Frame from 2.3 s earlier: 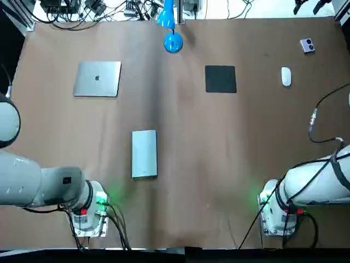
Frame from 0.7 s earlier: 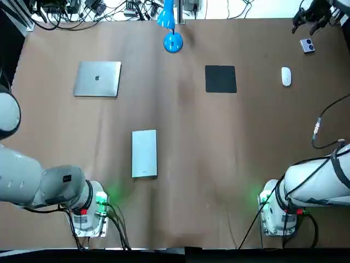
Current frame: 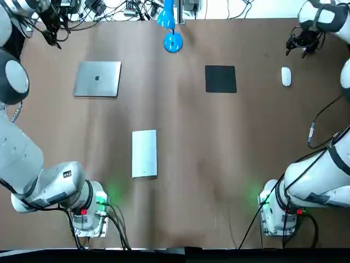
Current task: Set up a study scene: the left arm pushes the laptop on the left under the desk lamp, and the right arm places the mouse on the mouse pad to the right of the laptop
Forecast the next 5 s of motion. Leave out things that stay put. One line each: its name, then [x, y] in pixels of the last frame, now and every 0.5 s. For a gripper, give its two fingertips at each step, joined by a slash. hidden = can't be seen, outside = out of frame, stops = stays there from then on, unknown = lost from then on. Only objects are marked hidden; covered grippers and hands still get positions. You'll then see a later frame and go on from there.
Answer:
silver closed laptop: [97, 79] [97, 79] [97, 79] [98, 79] [98, 79] [99, 79] [104, 78] [116, 76] [135, 78] [147, 78] [160, 81]
white computer mouse: [286, 76] [286, 76] [286, 76] [286, 76] [286, 76] [286, 76] [286, 76] [285, 74] [279, 64] [260, 60] [244, 62]
left gripper: [61, 49]/[69, 33] [72, 64]/[76, 49] [73, 75]/[75, 61] [73, 82]/[75, 67] [75, 86]/[77, 72] [77, 87]/[79, 74] [82, 86]/[84, 74] [94, 84]/[96, 71] [113, 84]/[115, 72] [126, 86]/[128, 73] [138, 90]/[140, 76]
right gripper: [287, 55]/[302, 58] [284, 61]/[300, 63] [283, 67]/[299, 68] [283, 70]/[298, 72] [282, 72]/[296, 75] [281, 74]/[293, 77] [281, 76]/[292, 77] [280, 74]/[291, 75] [274, 62]/[285, 64] [254, 59]/[265, 60] [239, 61]/[250, 62]

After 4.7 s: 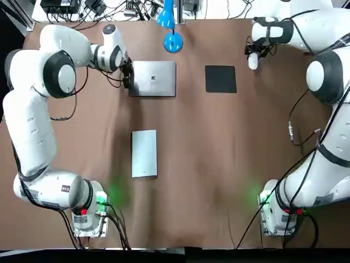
silver closed laptop: [153, 79] [164, 81] [171, 82] [174, 82] stops
white computer mouse: [253, 60] [240, 63] [229, 71] [224, 76] stops
left gripper: [131, 87]/[133, 74] [142, 91]/[144, 77] [149, 92]/[151, 79] [151, 92]/[153, 79] [149, 89]/[151, 75] [141, 80]/[144, 65] [114, 58]/[126, 48] [89, 38]/[106, 32] outside outside outside
right gripper: [248, 59]/[259, 60] [234, 61]/[245, 63] [224, 70]/[234, 71] [219, 75]/[230, 76] [218, 73]/[230, 75] [219, 66]/[233, 69] [247, 44]/[263, 46] [279, 19]/[297, 21] [292, 11]/[313, 10] [292, 13]/[313, 12] [292, 10]/[313, 11]

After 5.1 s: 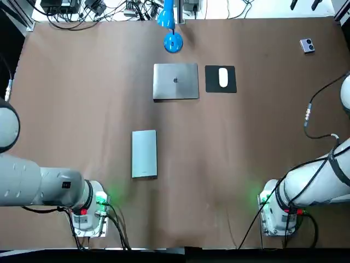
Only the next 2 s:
right gripper: [292, 10]/[313, 10] [292, 9]/[313, 9] [292, 7]/[313, 8] [292, 3]/[313, 5] [292, 1]/[313, 3]

